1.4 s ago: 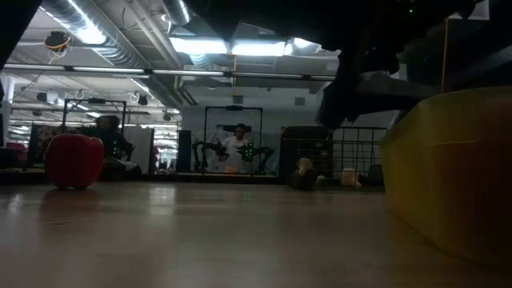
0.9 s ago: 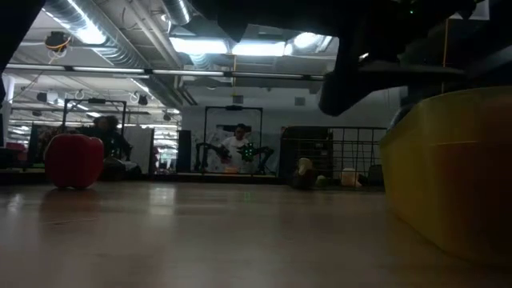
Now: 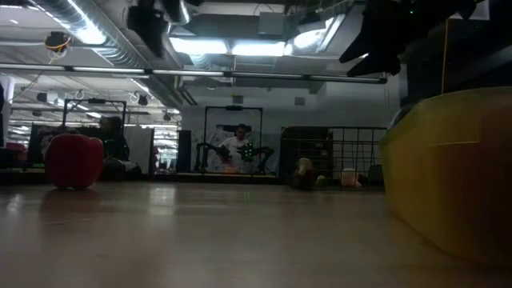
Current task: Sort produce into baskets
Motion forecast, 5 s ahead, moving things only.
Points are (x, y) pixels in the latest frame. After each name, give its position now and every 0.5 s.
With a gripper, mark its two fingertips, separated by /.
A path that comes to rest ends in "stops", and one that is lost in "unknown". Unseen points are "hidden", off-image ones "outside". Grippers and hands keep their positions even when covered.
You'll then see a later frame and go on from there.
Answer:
red bell pepper: (74, 162) (74, 162) (74, 162) (74, 162) (74, 162) (79, 160) (81, 160) (77, 161) (66, 161) (70, 160) (85, 159)
robot's left gripper: (162, 58)/(176, 24) (112, 74)/(129, 62) (84, 117)/(111, 113) (67, 130)/(96, 131) (69, 130)/(95, 131) (62, 147)/(86, 150) (74, 146)/(100, 149) (81, 145)/(107, 148) (60, 162)/(92, 167) (60, 162)/(92, 167) (75, 163)/(100, 165)

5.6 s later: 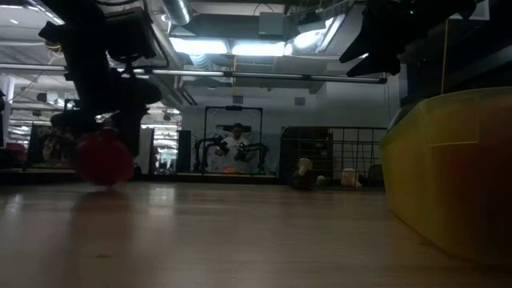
red bell pepper: (103, 158) (167, 130) (235, 103) (289, 97) (309, 104) (309, 125) (327, 153) (362, 169) (371, 173) stops
small yellow-green corn cob: (304, 166) (304, 166) (304, 166) (304, 166) (304, 166) (304, 166) (303, 170) (301, 180) (298, 183) stops
robot's left gripper: (109, 162)/(135, 157) (164, 142)/(189, 125) (229, 107)/(245, 82) (286, 98)/(301, 77) (300, 110)/(316, 91) (299, 108)/(316, 93) (299, 109)/(320, 89) (284, 96)/(299, 73) (207, 123)/(232, 108) (134, 145)/(167, 141) (113, 151)/(149, 150)

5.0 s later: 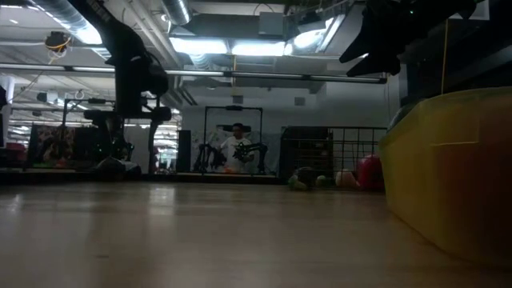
dark avocado: (110, 169) (110, 169) (110, 169) (110, 169) (110, 169) (110, 169) (110, 169) (110, 169) (122, 165) (150, 154) (247, 114)
robot's left gripper: (113, 151)/(149, 150) (106, 151)/(138, 151) (112, 153)/(141, 150) (126, 146)/(157, 144) (142, 144)/(170, 143) (135, 141)/(142, 152) (119, 150)/(124, 162) (111, 166)/(113, 178) (110, 168)/(110, 177) (148, 154)/(149, 162) (242, 121)/(254, 116)

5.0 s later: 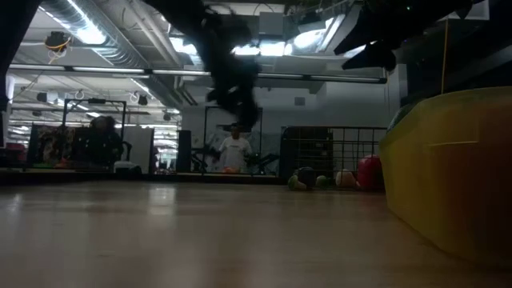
dark avocado: (247, 114) (317, 99) (319, 105) (320, 162) (323, 166) (327, 170) (330, 174) stops
robot's left gripper: (242, 121)/(254, 116) (312, 103)/(327, 92) (317, 108)/(332, 100) (312, 108)/(332, 99) (285, 81)/(302, 70) (192, 67)/(208, 41) (21, 25)/outside outside outside outside outside
robot's right gripper: (338, 52)/(344, 67) (349, 18)/(343, 46) (355, 8)/(346, 39) (355, 10)/(346, 42) (348, 23)/(342, 52) (349, 28)/(344, 55) stops

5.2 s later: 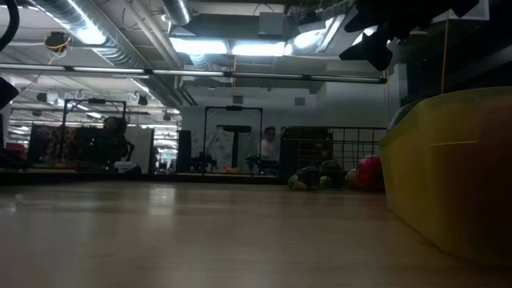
small yellowish potato: hidden hidden hidden (271, 72) (291, 84) (300, 151) (302, 165) stops
robot's left gripper: outside outside (64, 151)/(81, 134) (285, 79)/(290, 65) (301, 64)/(306, 57) (306, 94)/(316, 88) (292, 94)/(305, 88) (278, 142)/(292, 138) (283, 172)/(299, 170) (285, 175)/(302, 176) (285, 175)/(301, 176)
robot's right gripper: (348, 29)/(343, 56) (348, 29)/(343, 56) (348, 29)/(343, 56) (360, 5)/(352, 33) (361, 4)/(357, 28) (370, 27)/(366, 48) stops

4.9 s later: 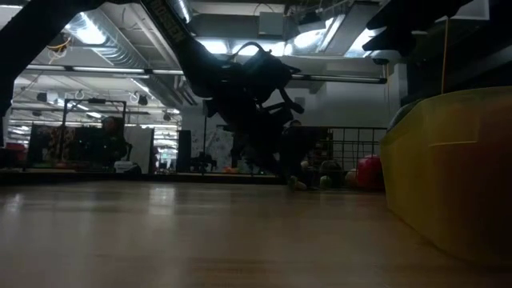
small yellow-green corn cob: (298, 183) (298, 183) (298, 183) (299, 183) (299, 170) (301, 114) (298, 125) (298, 169) stops
robot's left gripper: (285, 174)/(301, 176) (287, 185)/(303, 186) (289, 184)/(302, 186) (294, 185)/(299, 185) (287, 184)/(293, 185) (310, 105)/(316, 104) (294, 108)/(305, 105) (269, 76)/(279, 72) (167, 62)/(173, 51) (87, 55)/(88, 39) (69, 46)/(68, 26)
robot's right gripper: (370, 27)/(366, 48) (369, 27)/(366, 48) (370, 27)/(366, 48) (370, 27)/(366, 48) (370, 27)/(366, 48) (370, 28)/(366, 49) (370, 28)/(366, 48) (401, 8)/(391, 30) (412, 32)/(398, 55) (415, 47)/(401, 69) (418, 56)/(405, 76)

